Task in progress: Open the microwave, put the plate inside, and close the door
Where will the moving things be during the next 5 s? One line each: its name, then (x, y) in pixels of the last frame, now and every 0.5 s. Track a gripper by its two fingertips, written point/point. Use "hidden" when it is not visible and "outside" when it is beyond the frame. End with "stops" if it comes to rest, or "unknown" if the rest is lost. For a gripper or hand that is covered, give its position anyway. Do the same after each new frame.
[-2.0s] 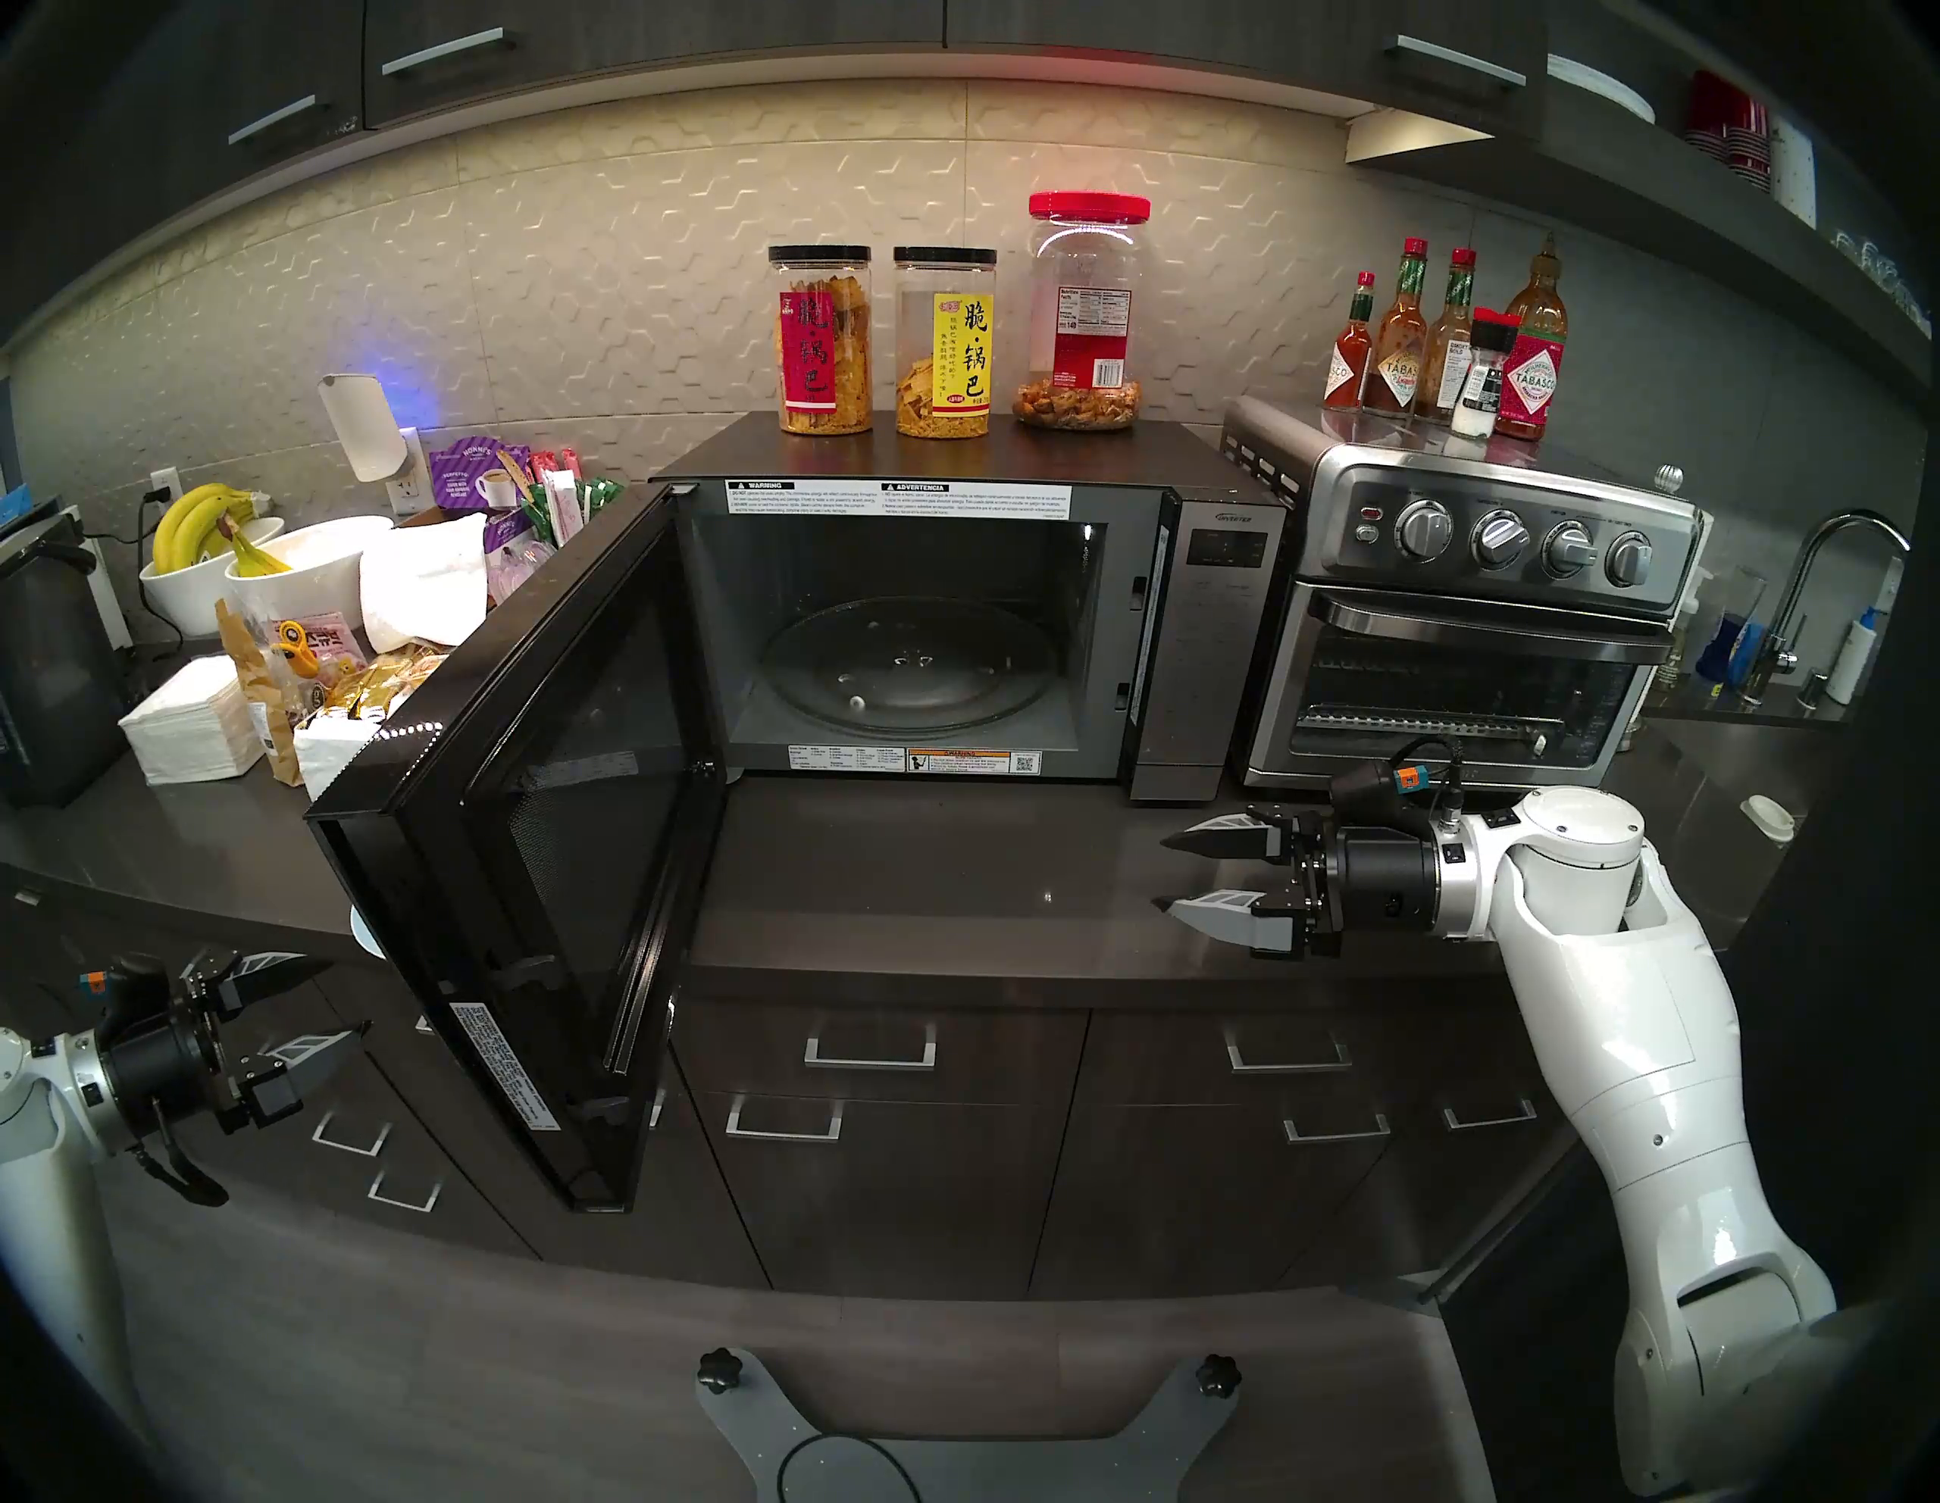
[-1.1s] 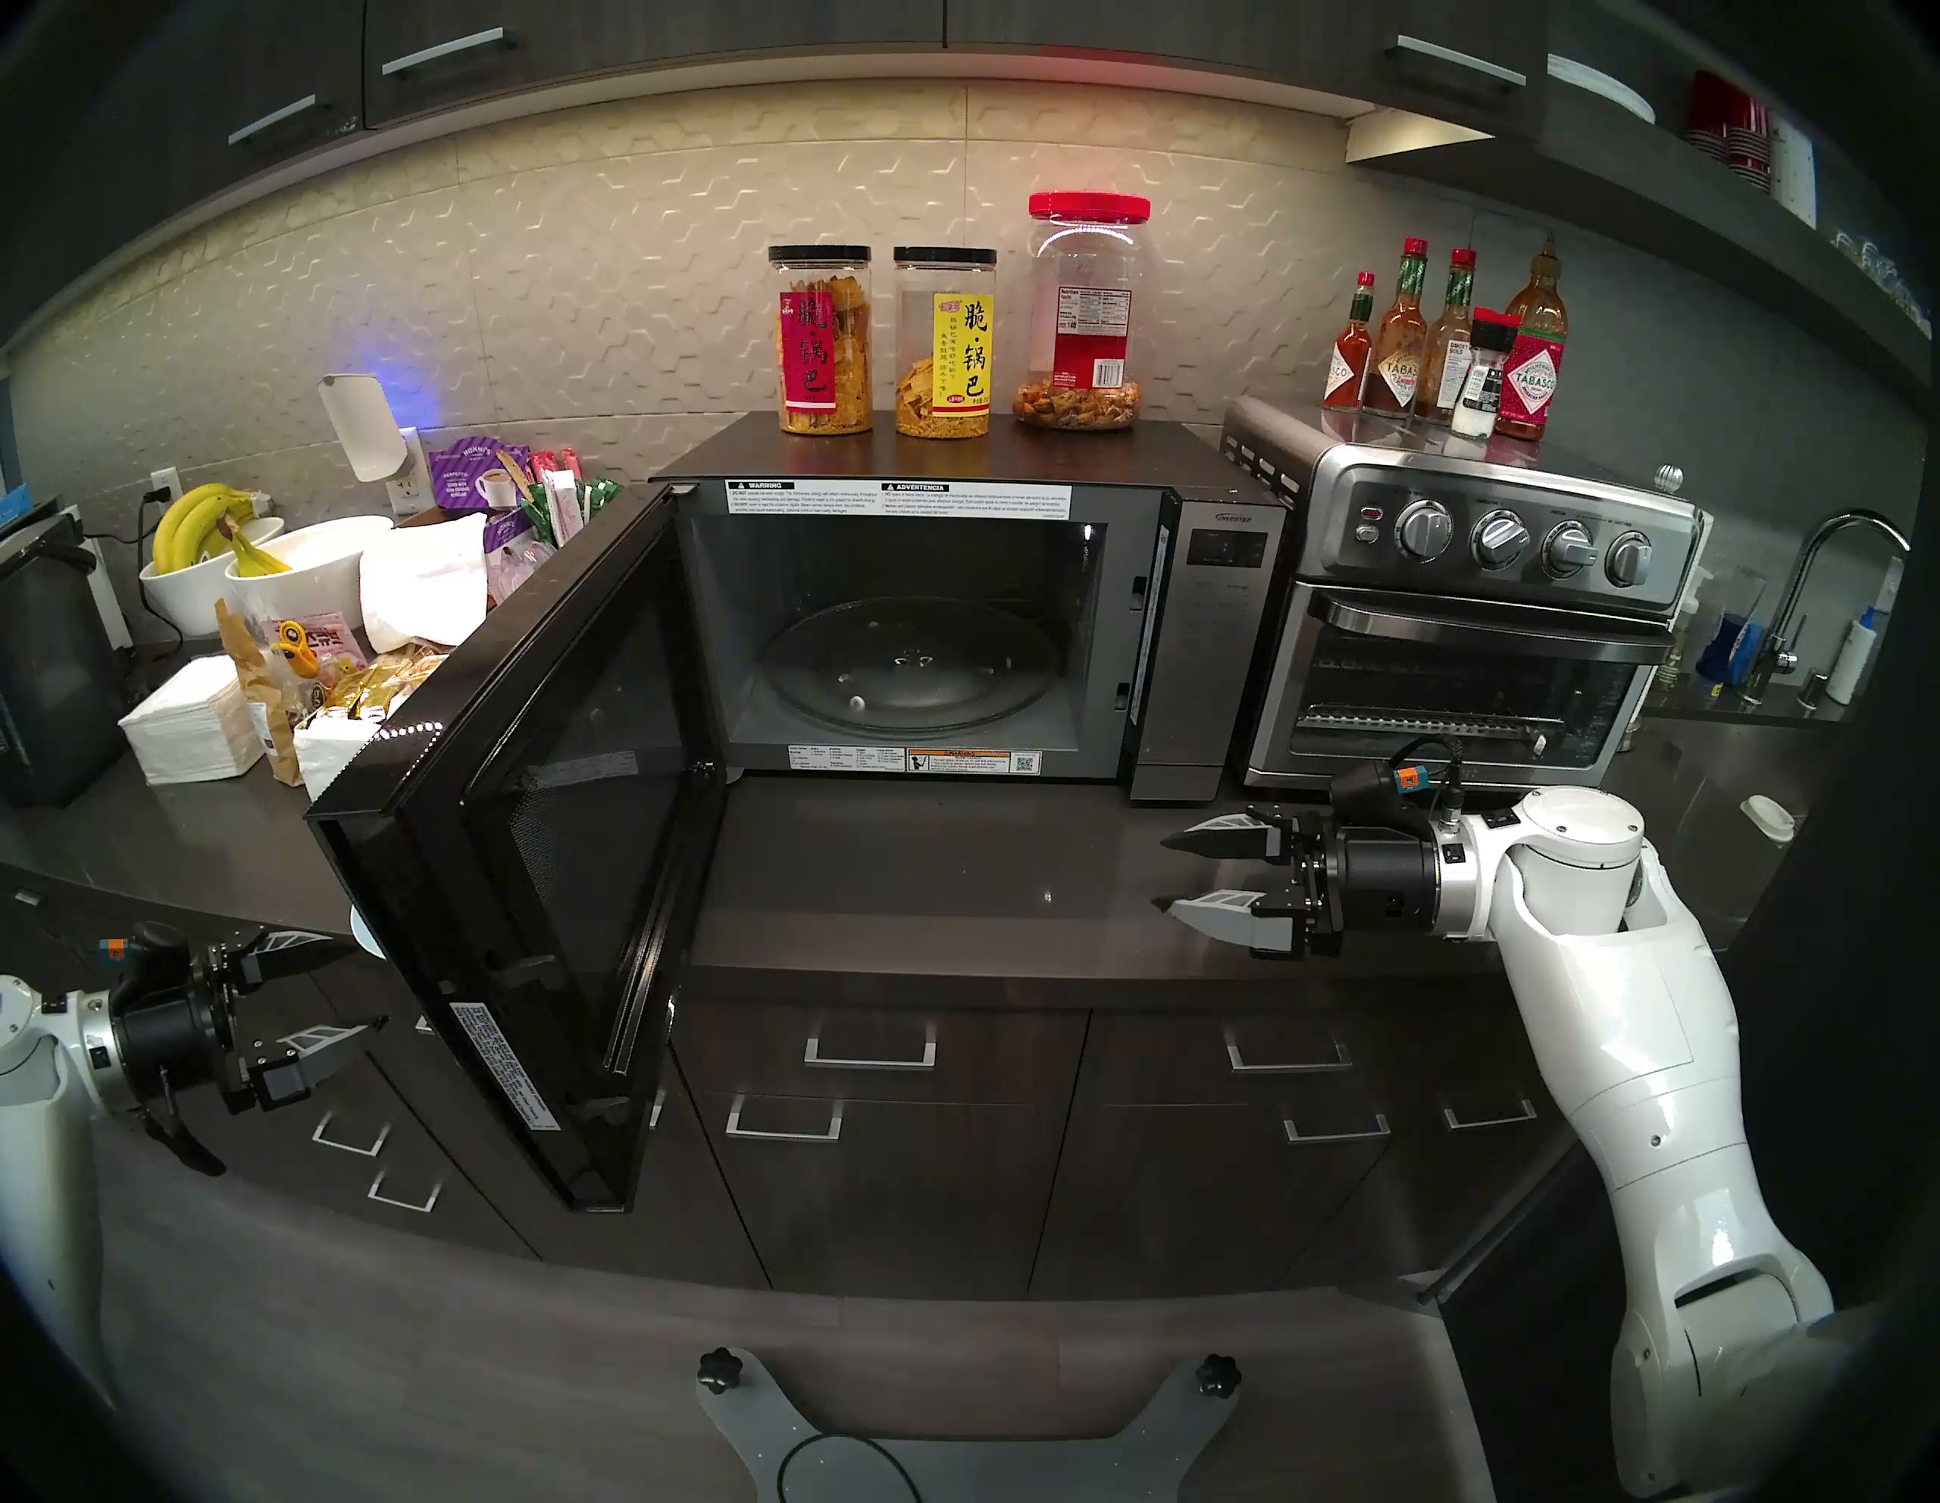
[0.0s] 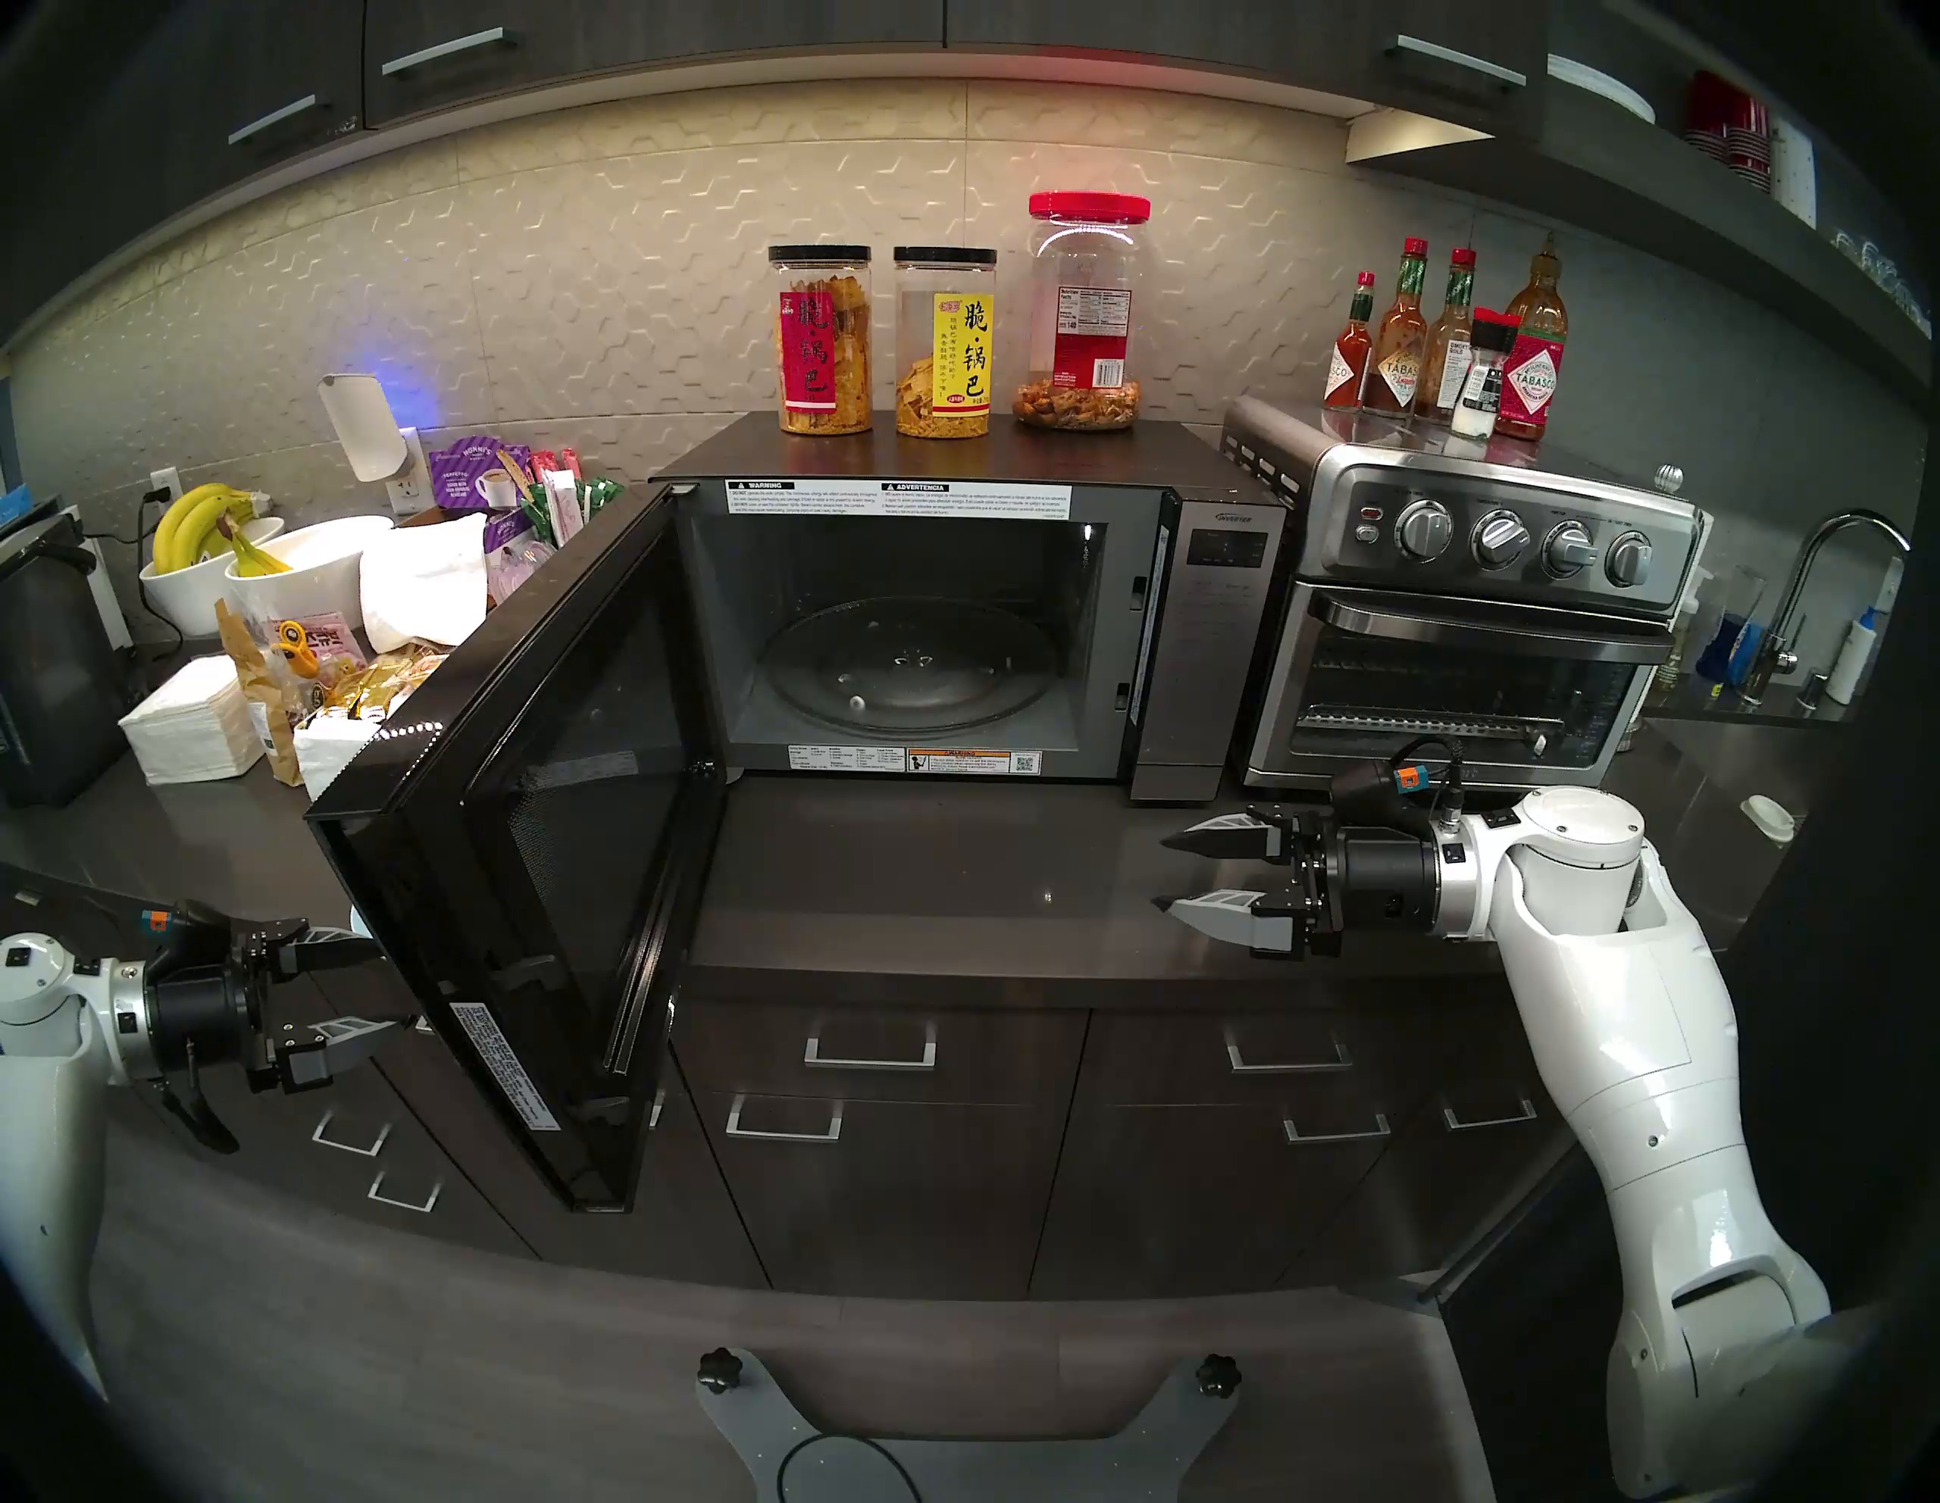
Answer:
robot's left gripper: (391, 953)/(409, 1017) (408, 950)/(425, 1016) (407, 937)/(426, 1001) (417, 939)/(435, 1003) (425, 941)/(443, 1004) (434, 940)/(452, 1002) (439, 937)/(455, 999) (440, 941)/(457, 1003) (439, 940)/(458, 1000) (440, 940)/(457, 995) (446, 957)/(452, 977)

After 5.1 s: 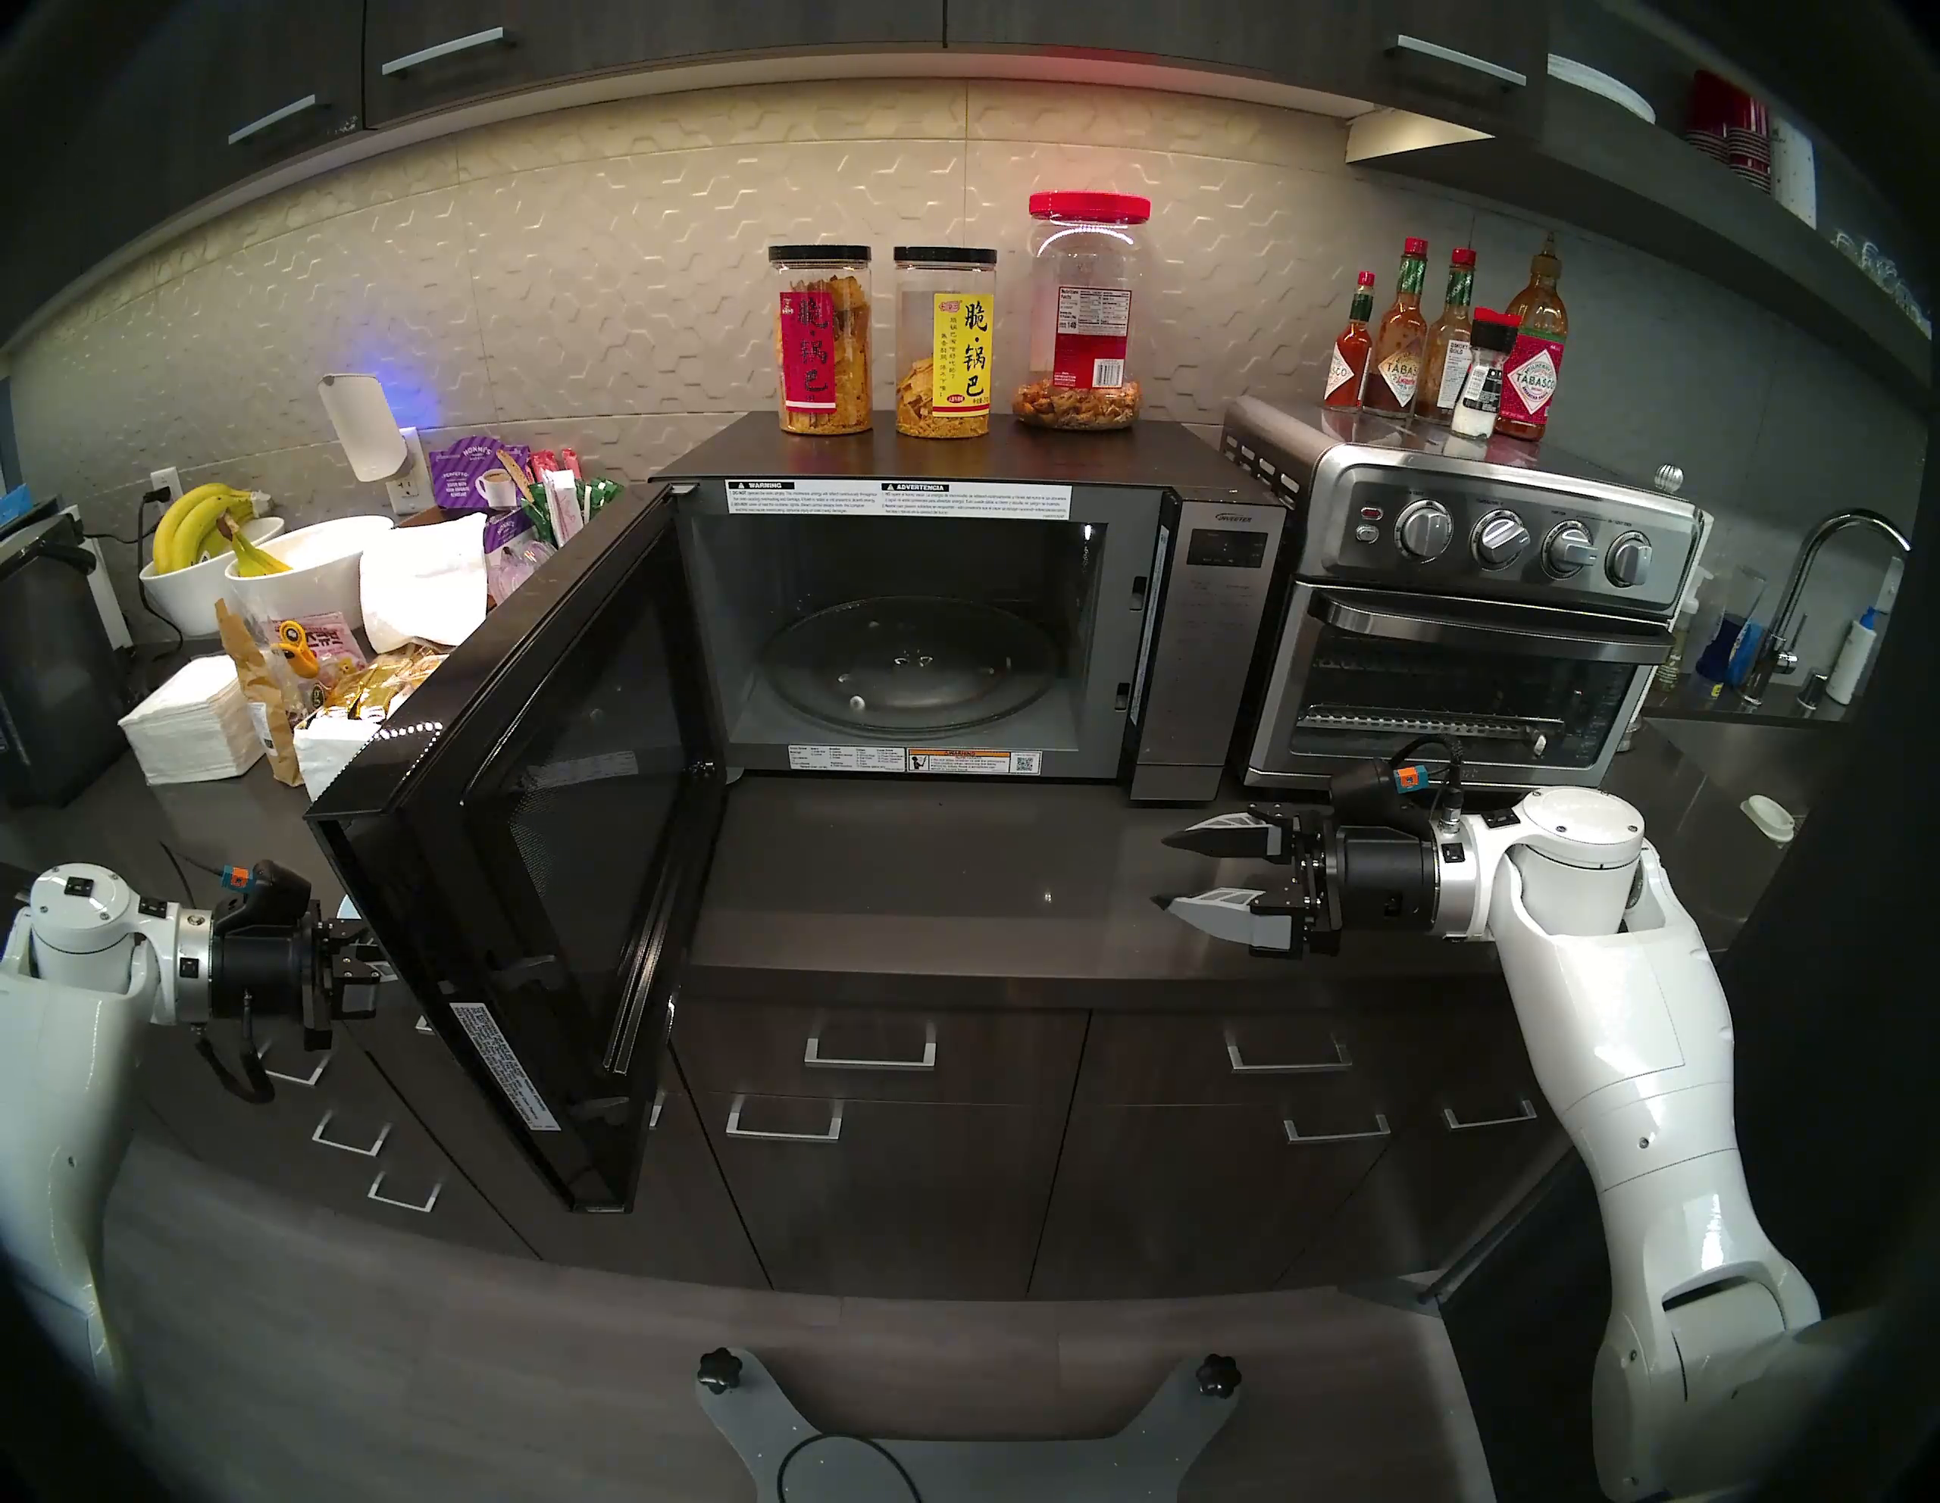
light blue plate: (433, 909) (425, 907) (416, 907) (398, 916) (389, 930) (386, 933) (387, 921) (390, 911) stops
robot's left gripper: (447, 958)/(452, 977) (451, 965)/(452, 969) (427, 957)/(428, 960) (381, 950)/(382, 954) (377, 968)/(378, 971) (394, 990)/(395, 993) (399, 964)/(400, 967) (408, 950)/(408, 952) (407, 931)/(408, 933) (409, 928)/(411, 934) (402, 911)/(415, 941)

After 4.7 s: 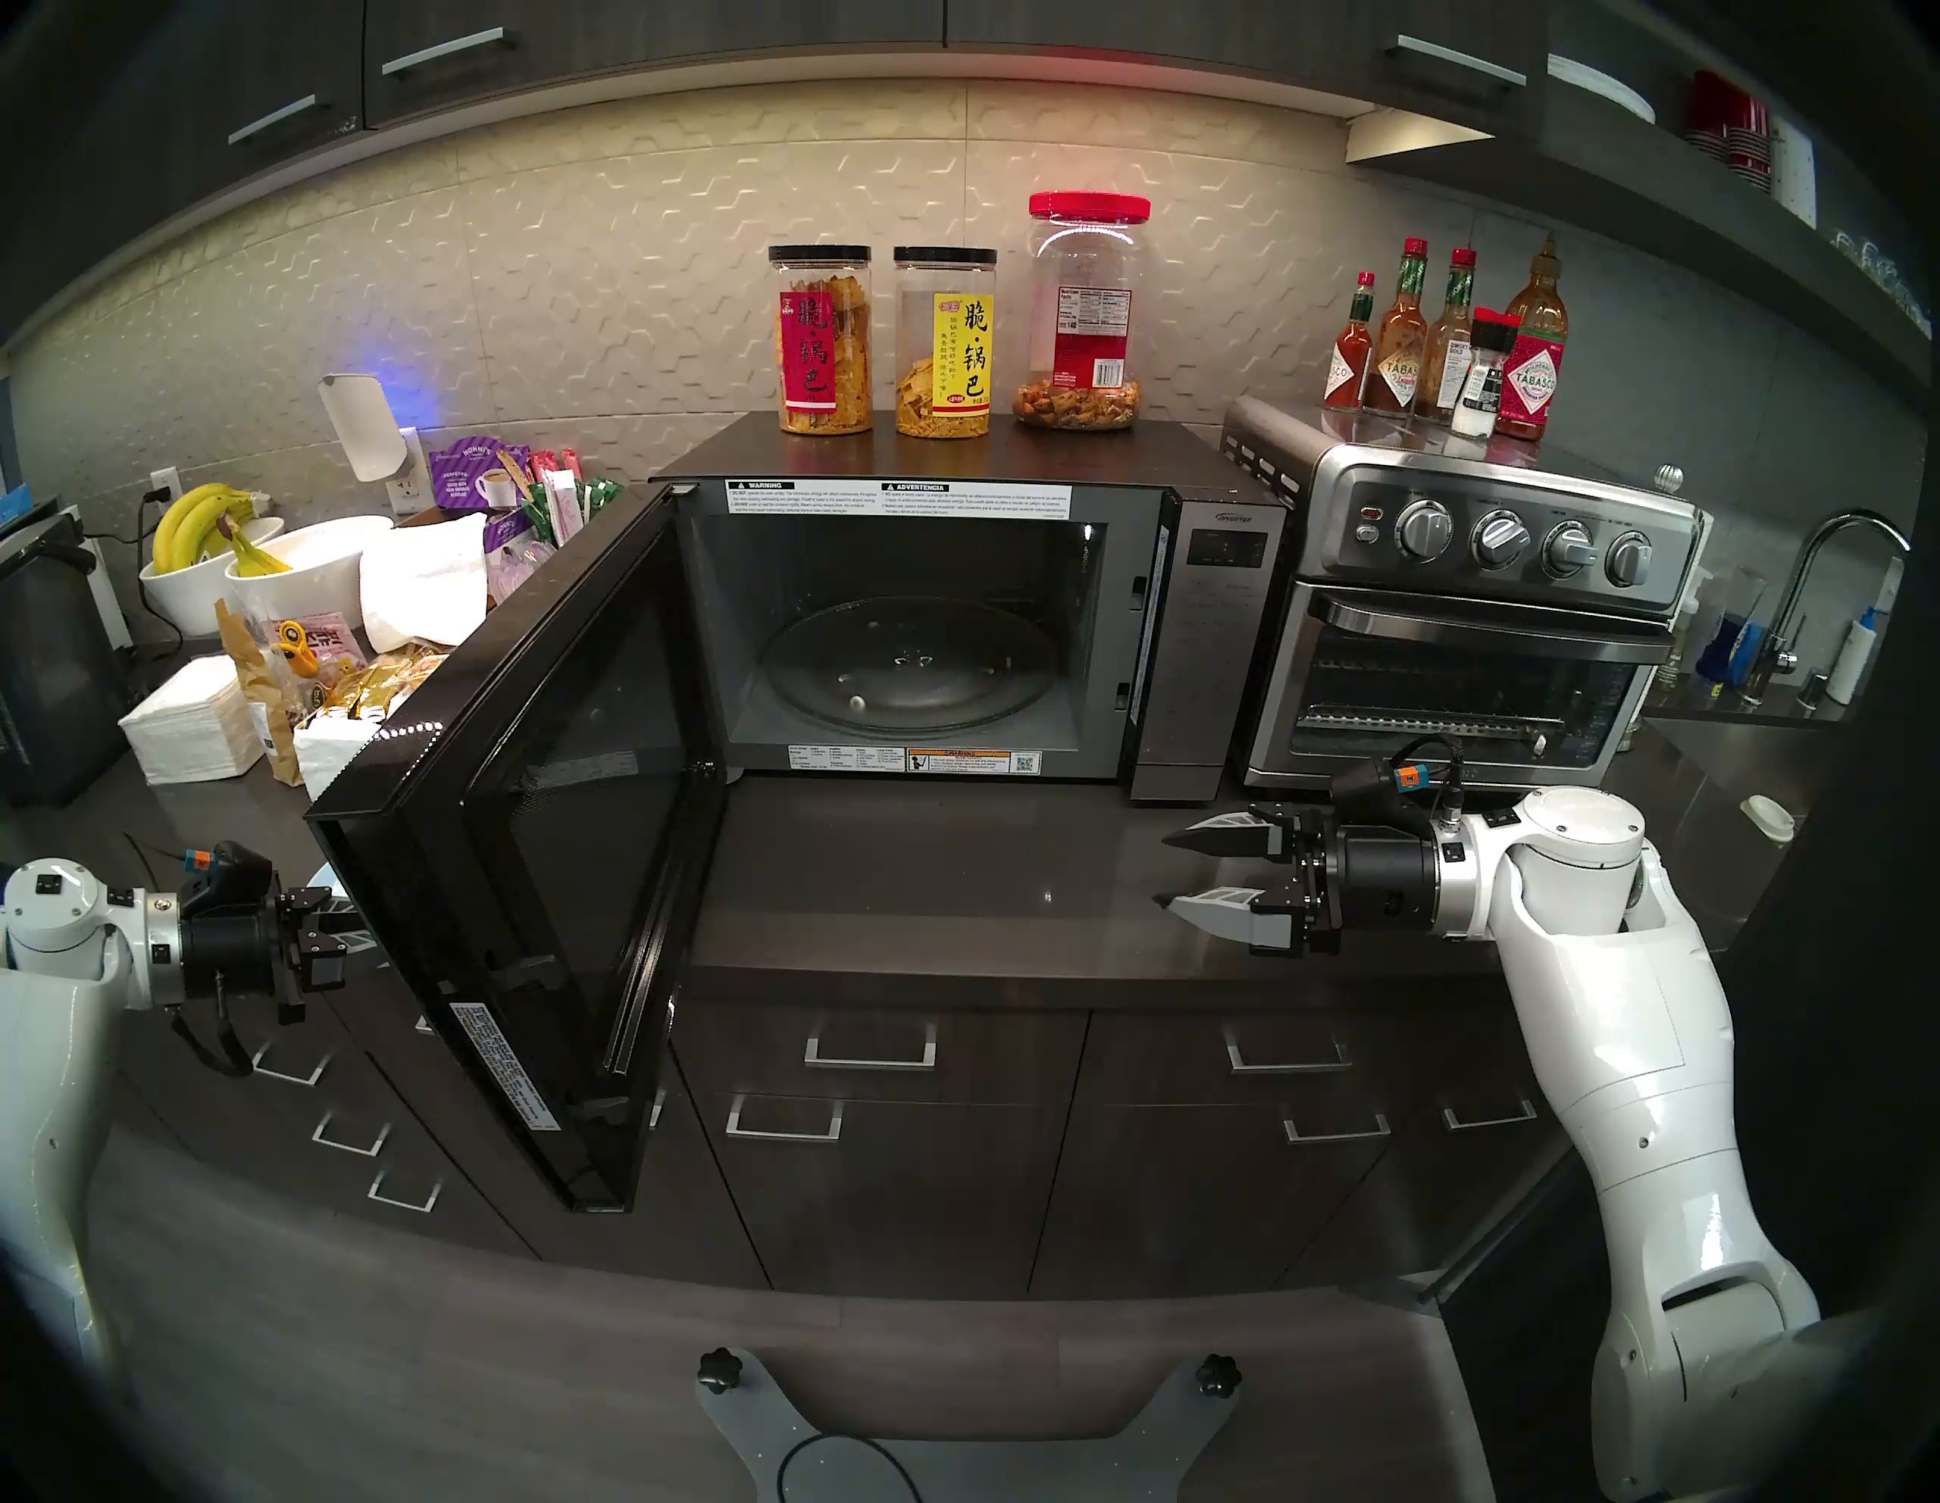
robot's left gripper: (408, 924)/(413, 936) (394, 905)/(409, 941) (370, 902)/(393, 960) (366, 930)/(388, 987) (369, 935)/(393, 991) (367, 928)/(389, 984) (374, 921)/(395, 979) (381, 926)/(401, 984) (385, 935)/(405, 994) (389, 941)/(403, 979) (396, 955)/(397, 959)

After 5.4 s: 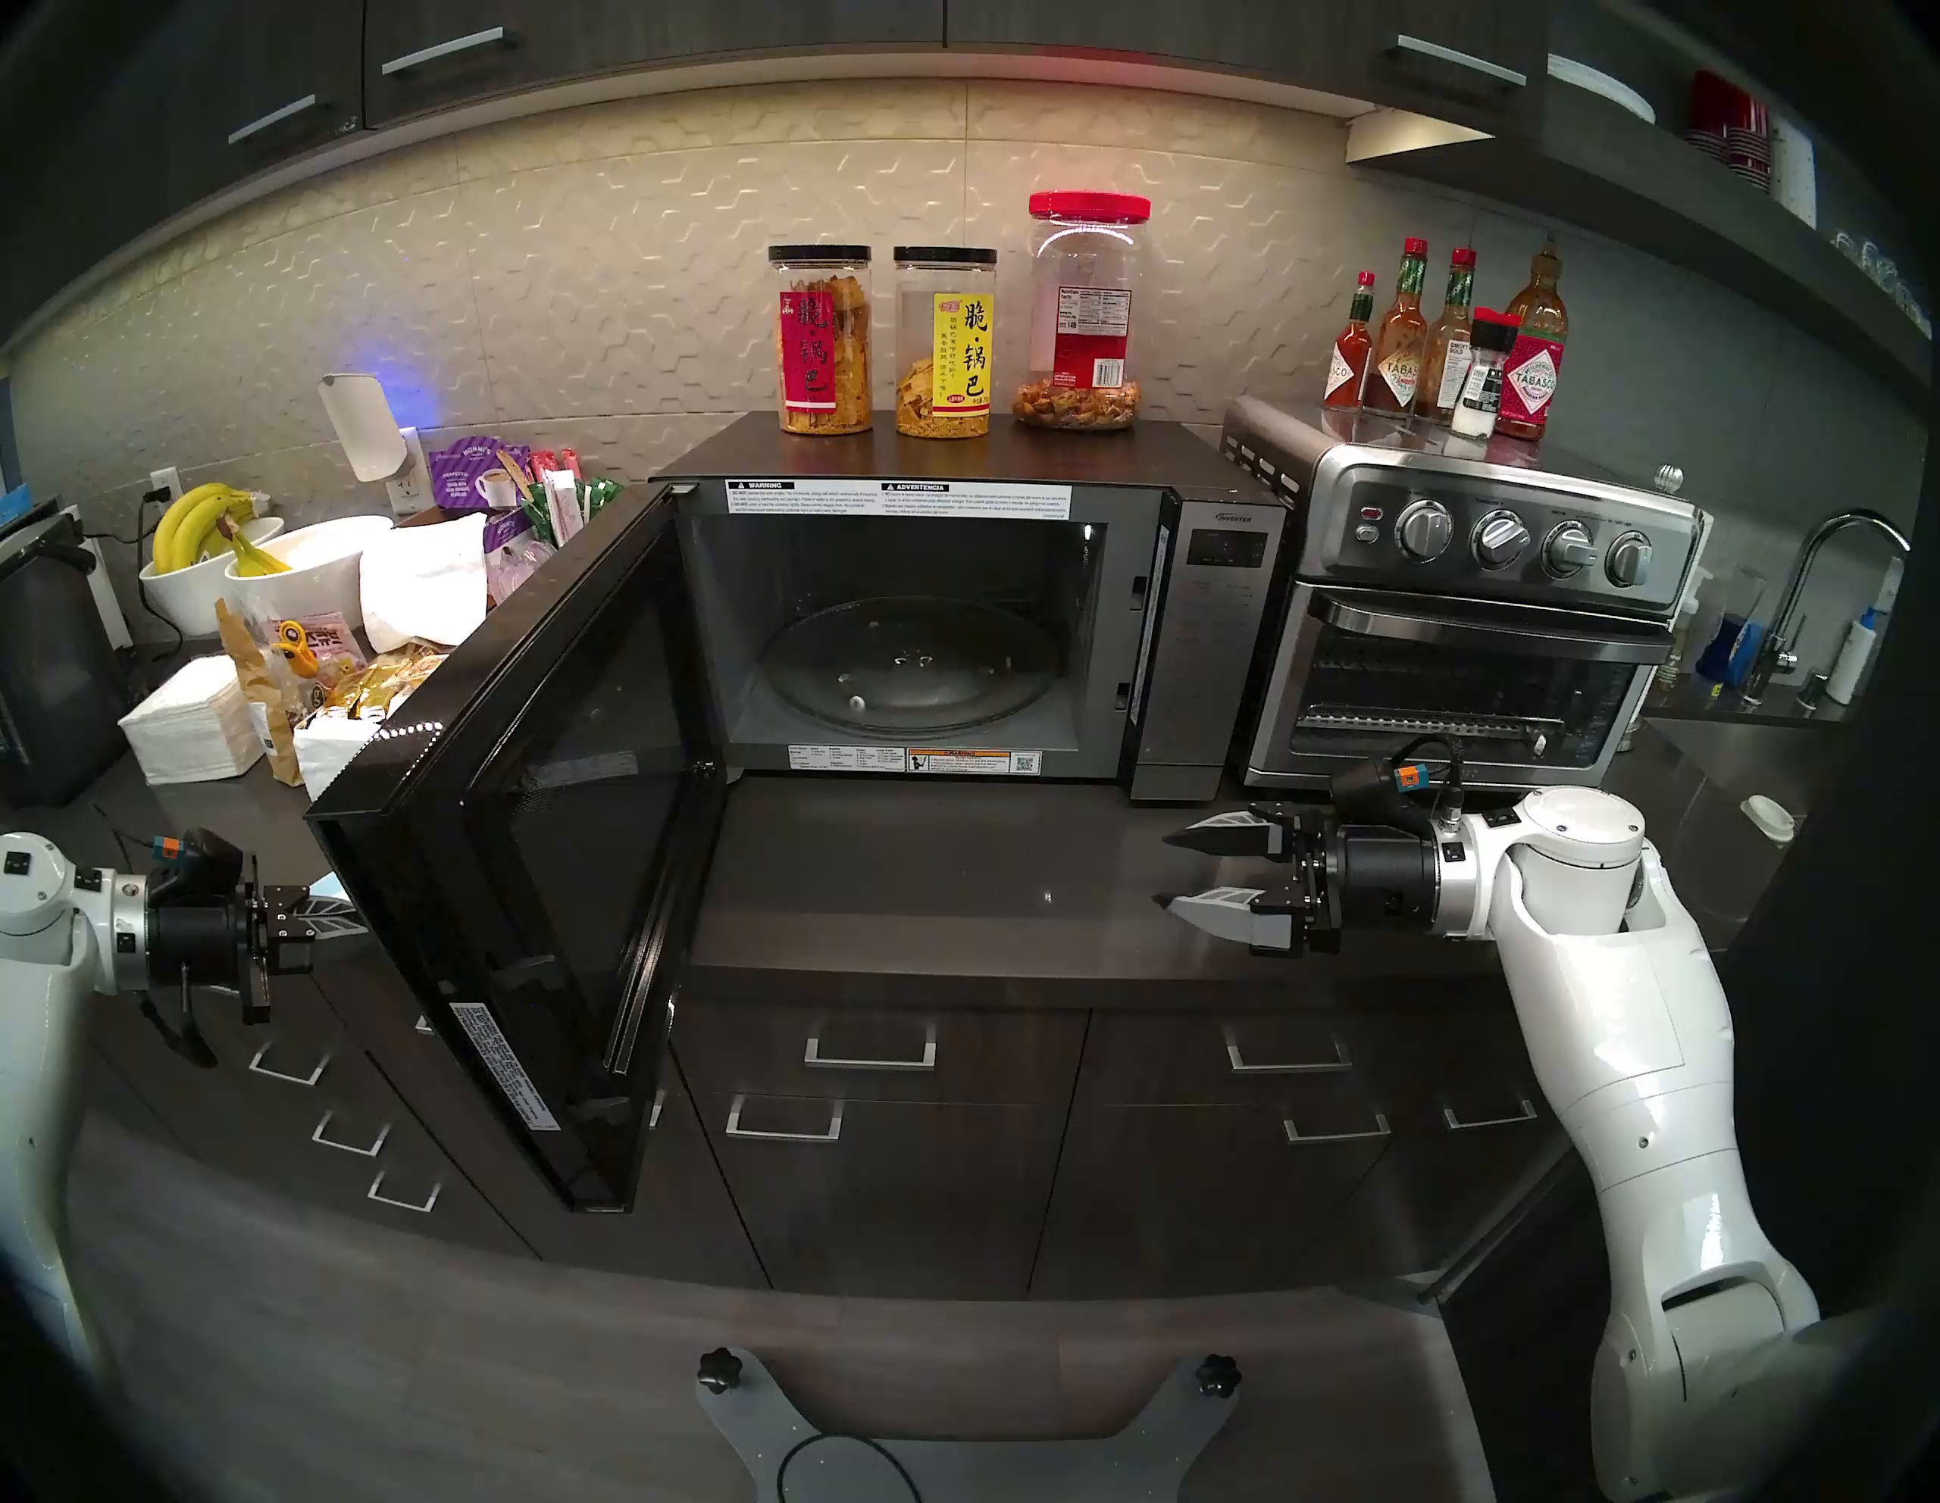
light blue plate: (394, 888) (376, 864) (355, 824) (349, 773) (359, 728) (369, 684) (370, 629) (348, 554) (374, 511) (437, 486) (513, 481)
robot's left gripper: (387, 925)/(388, 929) (371, 904)/(372, 907) (352, 878)/(353, 882) (349, 841)/(350, 845) (358, 786)/(358, 790) (364, 733)/(365, 737) (362, 682)/(362, 686) (329, 599)/(330, 603) (356, 560)/(356, 565) (423, 537)/(423, 542) (474, 505)/(474, 511)

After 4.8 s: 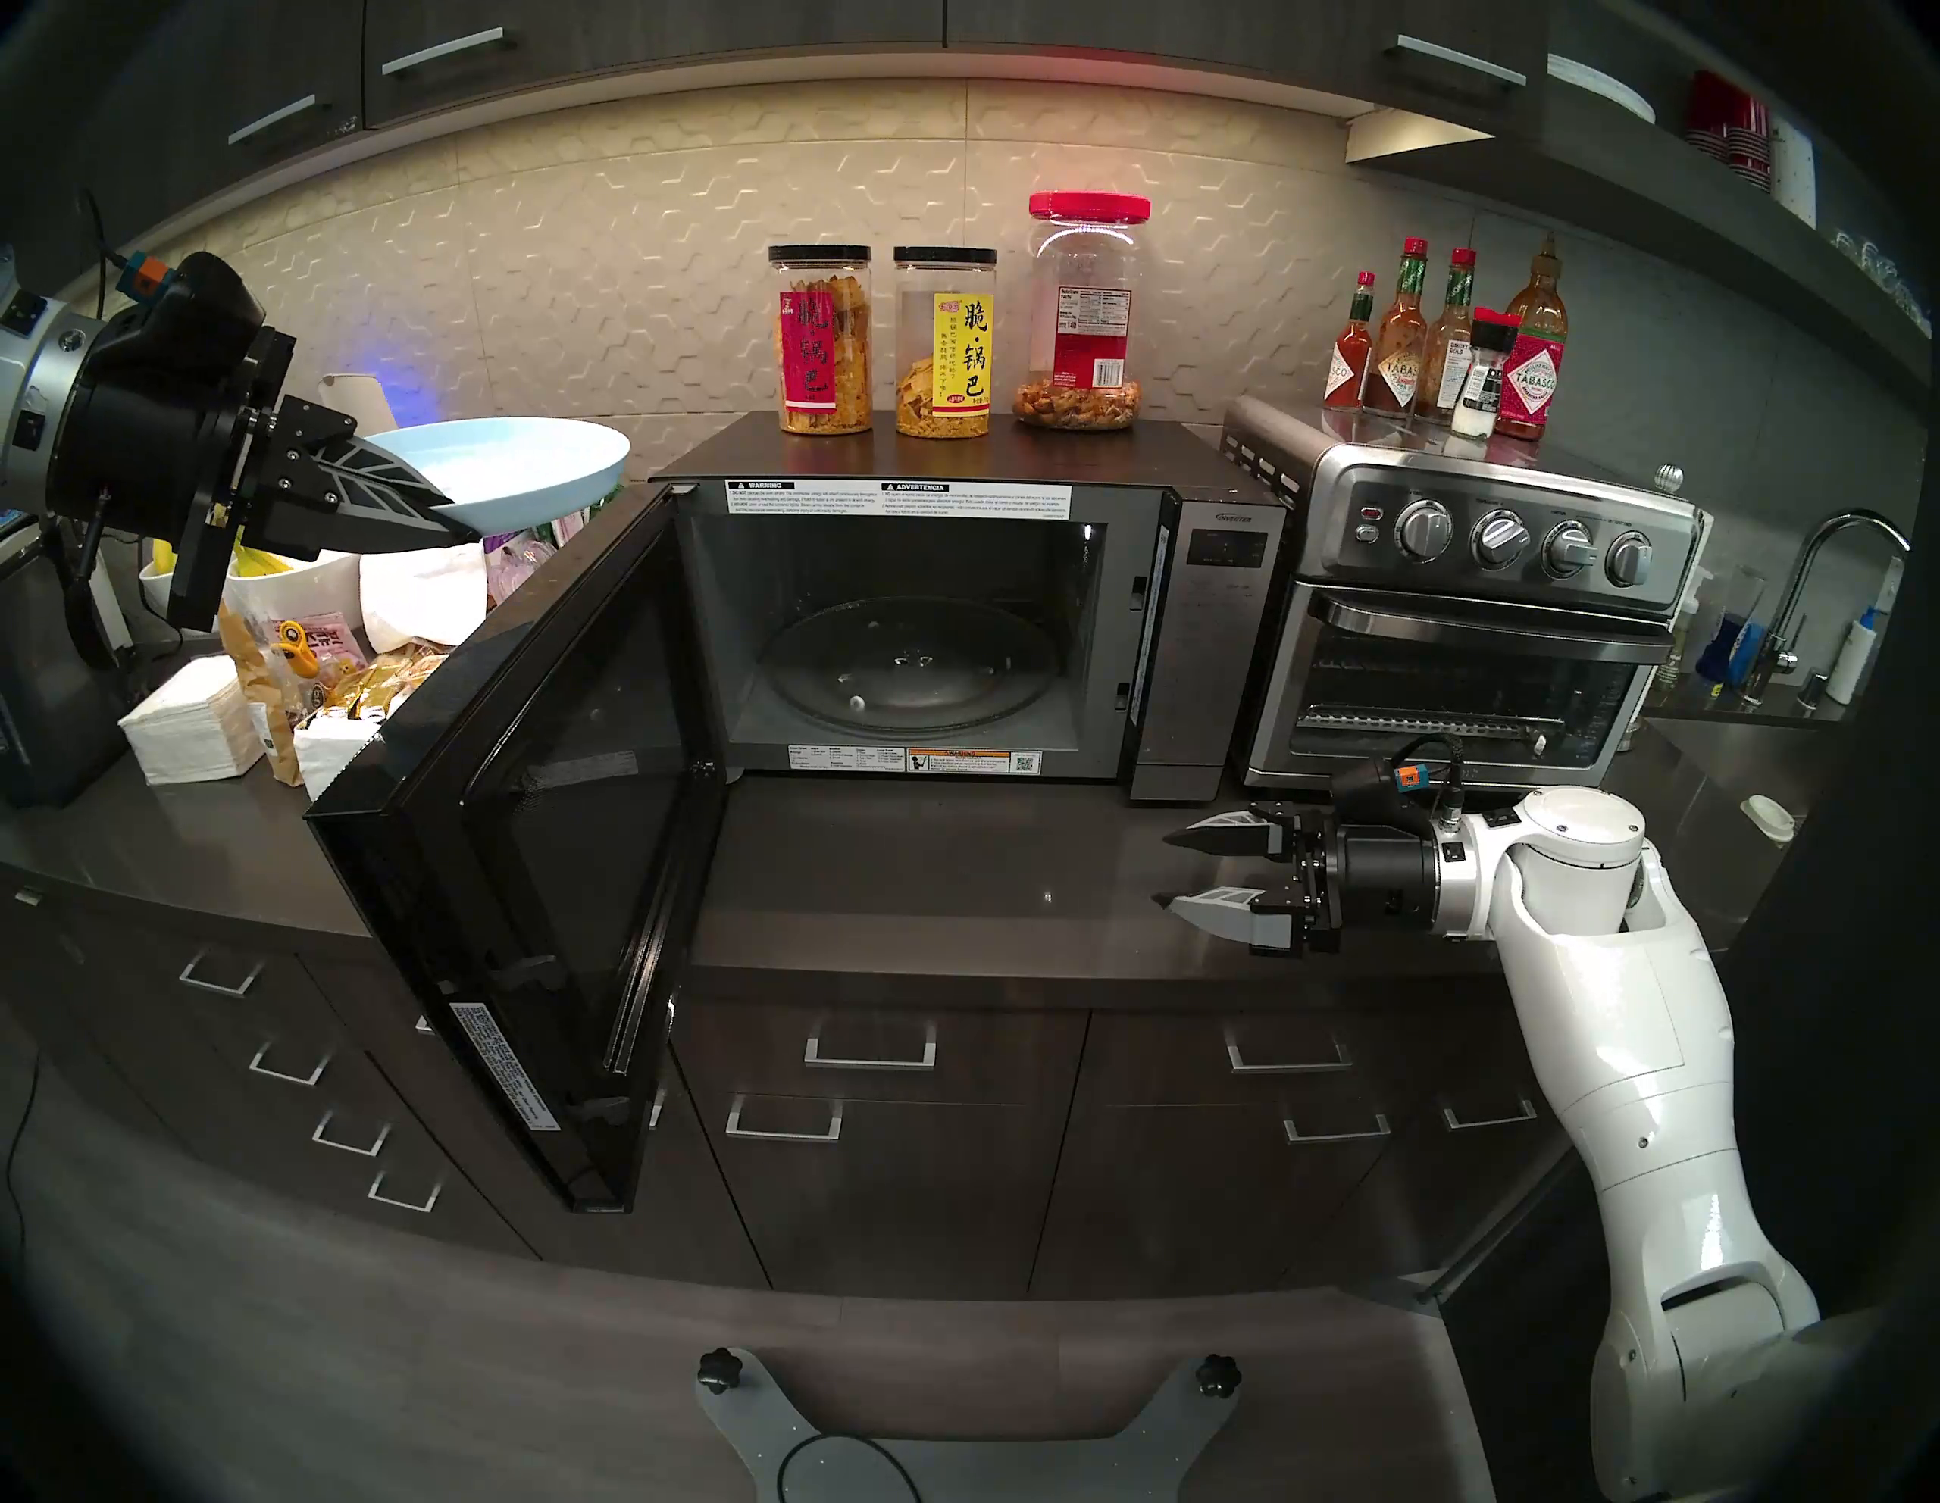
light blue plate: (488, 479) (550, 483) (612, 488) (681, 508) (749, 544) (807, 574) (858, 594) (898, 602) (931, 598) (951, 588) (965, 578)
robot's left gripper: (465, 526)/(465, 532) (511, 523)/(511, 529) (590, 545)/(590, 551) (659, 576)/(659, 582) (729, 613)/(729, 619) (787, 647)/(787, 653) (856, 669)/(856, 675) (891, 670)/(891, 676) (918, 662)/(917, 668) (933, 606)/(933, 611) (938, 605)/(937, 611)

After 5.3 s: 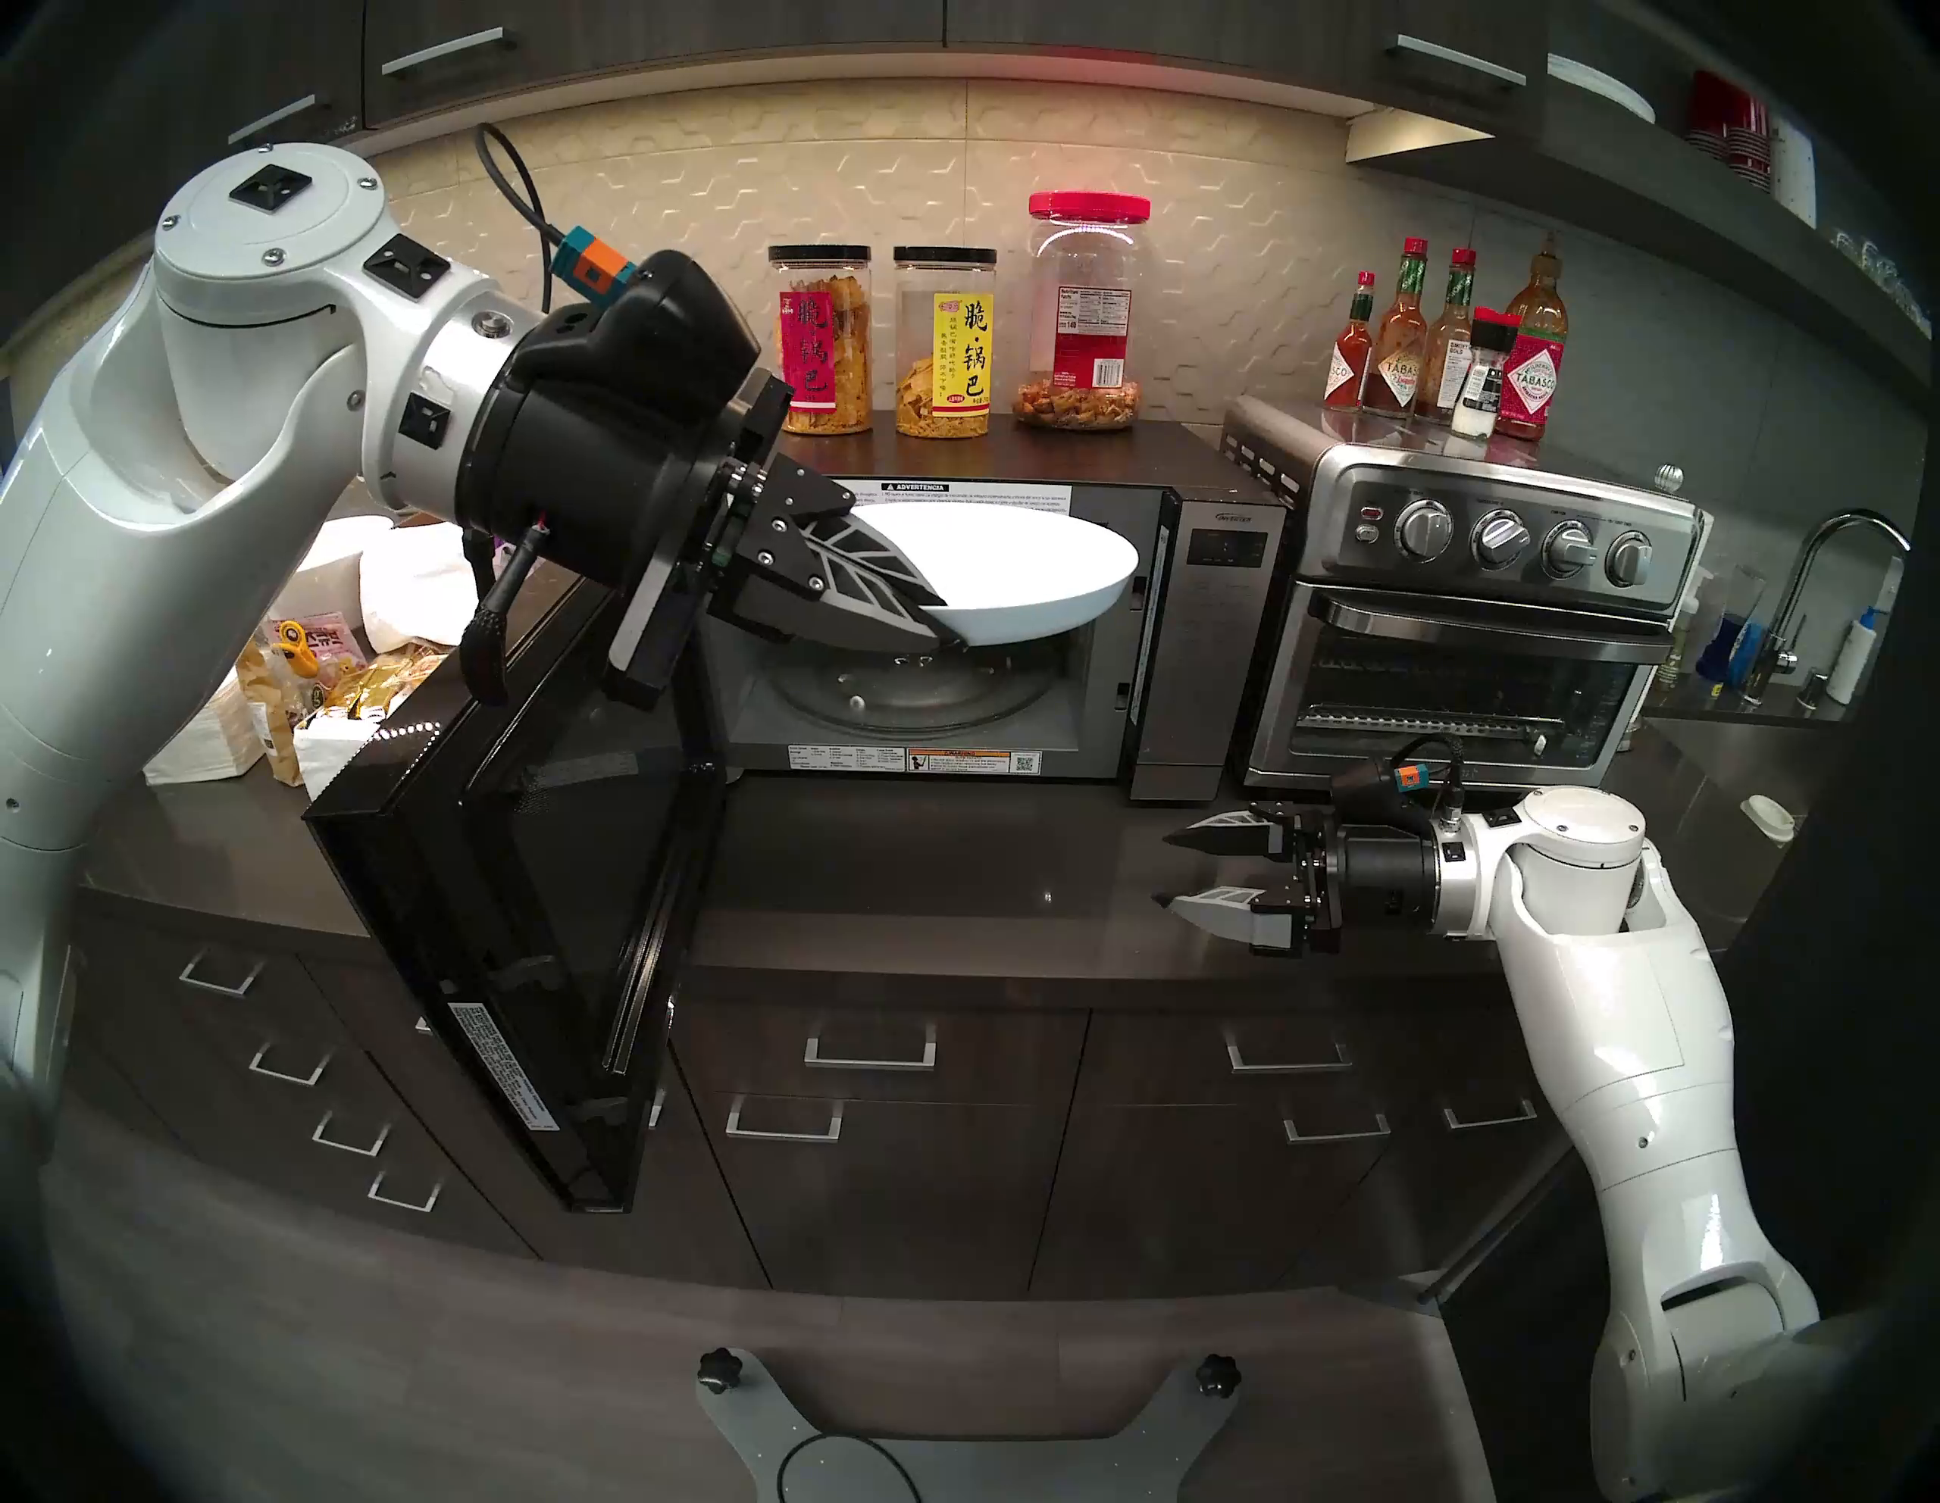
light blue plate: (973, 573) (999, 596) stops
robot's left gripper: (951, 637)/(950, 643) (968, 656)/(967, 661) stops

